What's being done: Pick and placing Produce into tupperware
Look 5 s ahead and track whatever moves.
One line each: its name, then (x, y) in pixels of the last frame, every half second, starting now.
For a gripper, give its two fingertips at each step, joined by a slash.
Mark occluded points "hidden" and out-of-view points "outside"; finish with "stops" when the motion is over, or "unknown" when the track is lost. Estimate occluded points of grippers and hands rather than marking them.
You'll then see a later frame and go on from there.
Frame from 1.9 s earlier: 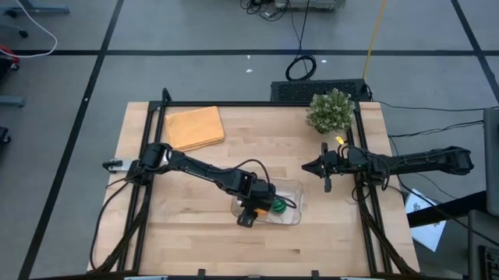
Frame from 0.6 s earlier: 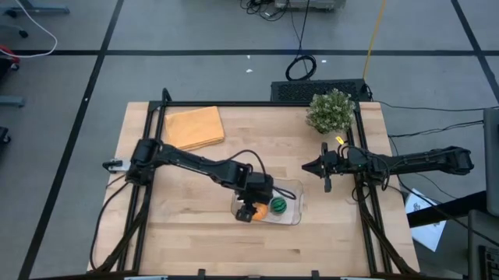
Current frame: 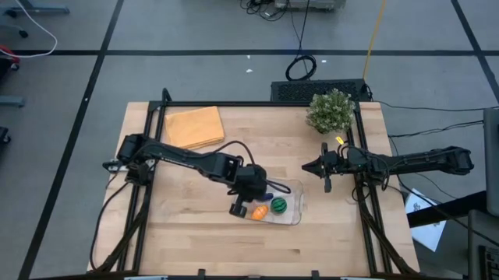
robot's left gripper: (258, 198)/(257, 198) (257, 198)/(257, 198) (255, 194)/(255, 194) (248, 180)/(248, 180) (232, 158)/(232, 158) (204, 145)/(204, 145) (188, 151)/(188, 151) (196, 153)/(196, 153) (198, 150)/(198, 150) (193, 149)/(193, 149) (198, 156)/(198, 156)

